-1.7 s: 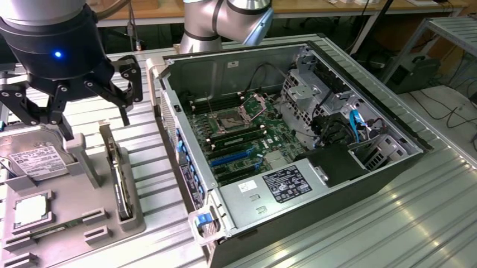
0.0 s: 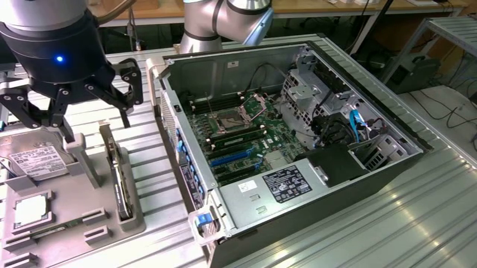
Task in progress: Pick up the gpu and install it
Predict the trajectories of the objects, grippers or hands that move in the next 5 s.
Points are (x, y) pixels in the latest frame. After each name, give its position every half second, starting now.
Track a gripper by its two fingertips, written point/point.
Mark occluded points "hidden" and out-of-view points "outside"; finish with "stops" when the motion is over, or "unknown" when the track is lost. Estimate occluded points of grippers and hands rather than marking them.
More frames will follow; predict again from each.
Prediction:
gripper: (124, 124)/(74, 137) (124, 125)/(75, 138) (125, 126)/(75, 139) (125, 127)/(76, 140) (125, 128)/(76, 142) (126, 131)/(77, 144) (127, 134)/(78, 147) (127, 136)/(79, 150) (128, 138)/(80, 152) stops

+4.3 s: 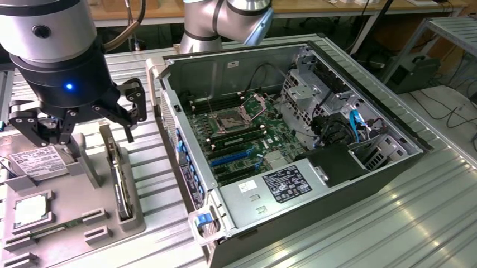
gripper: (128, 139)/(80, 152) (129, 140)/(81, 154) (129, 142)/(82, 155) (130, 143)/(83, 157) (130, 145)/(83, 158) (130, 146)/(84, 159) (130, 146)/(84, 160) (131, 148)/(85, 162) (132, 151)/(86, 165) (134, 160)/(91, 174) (137, 167)/(95, 181)

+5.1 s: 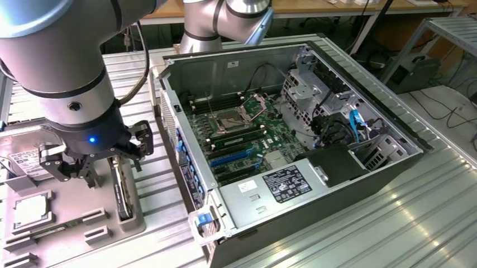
gripper: (137, 168)/(96, 182) (138, 173)/(98, 186) (139, 174)/(99, 187) (139, 175)/(100, 188) (140, 176)/(101, 190) (140, 177)/(102, 190) (140, 177)/(102, 190) (140, 177)/(102, 190) (138, 178)/(104, 190) (133, 181)/(111, 189) (130, 182)/(114, 188)

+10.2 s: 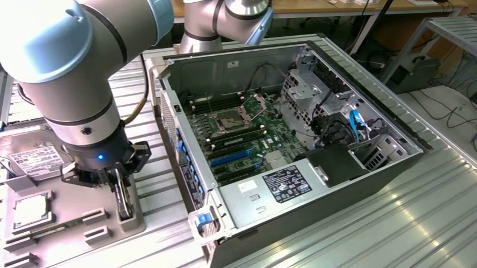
graphics card: (117, 174) (116, 173) (116, 171) (116, 171) (114, 170) (114, 168) stops
gripper: (126, 183)/(116, 186) (126, 181)/(115, 184) (125, 179)/(114, 183) (125, 179)/(114, 182) (124, 177)/(113, 181) (123, 175)/(112, 179) (123, 174)/(112, 178) stops

